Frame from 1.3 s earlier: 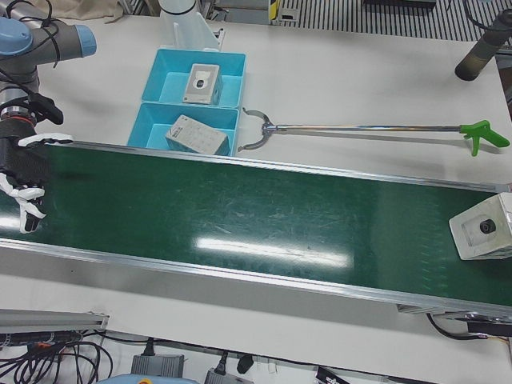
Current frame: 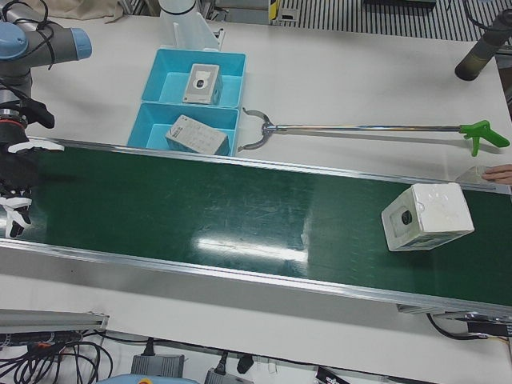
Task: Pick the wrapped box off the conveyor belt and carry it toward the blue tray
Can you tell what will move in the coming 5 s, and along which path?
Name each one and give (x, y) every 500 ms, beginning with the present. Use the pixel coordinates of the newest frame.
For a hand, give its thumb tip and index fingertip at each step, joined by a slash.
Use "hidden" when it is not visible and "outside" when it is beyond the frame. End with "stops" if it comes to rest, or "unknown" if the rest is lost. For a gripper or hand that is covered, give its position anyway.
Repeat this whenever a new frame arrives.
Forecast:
white plastic-wrapped box: (426, 217) (395, 213) (364, 210) (333, 206) (305, 203) (274, 200) (244, 196) (213, 193) (185, 189) (158, 186) (130, 182)
five-fingered robot hand: (63, 148)/(31, 202) (64, 148)/(32, 202) (65, 147)/(33, 202) (66, 147)/(34, 202) (49, 146)/(12, 198) (45, 145)/(9, 199) (45, 144)/(10, 203) (45, 143)/(12, 206) (46, 143)/(13, 206) (51, 143)/(19, 206) (60, 142)/(31, 204)

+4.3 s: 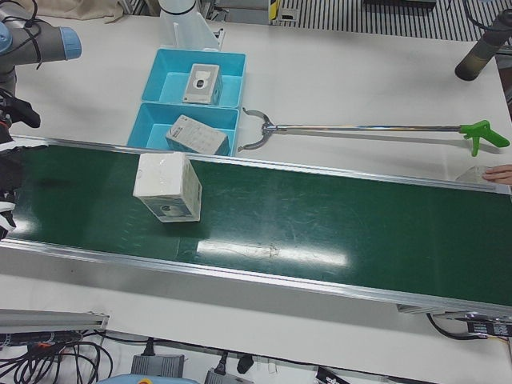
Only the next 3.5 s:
white plastic-wrapped box: (169, 187) (141, 184) (113, 180) (87, 177) (64, 174) (63, 160) (90, 128) (118, 95)
five-fingered robot hand: (47, 143)/(14, 206) (56, 142)/(26, 204) (63, 141)/(35, 203) (65, 141)/(39, 203) (66, 142)/(44, 199) (72, 132)/(58, 179) (86, 103)/(87, 143) (101, 74)/(116, 107)

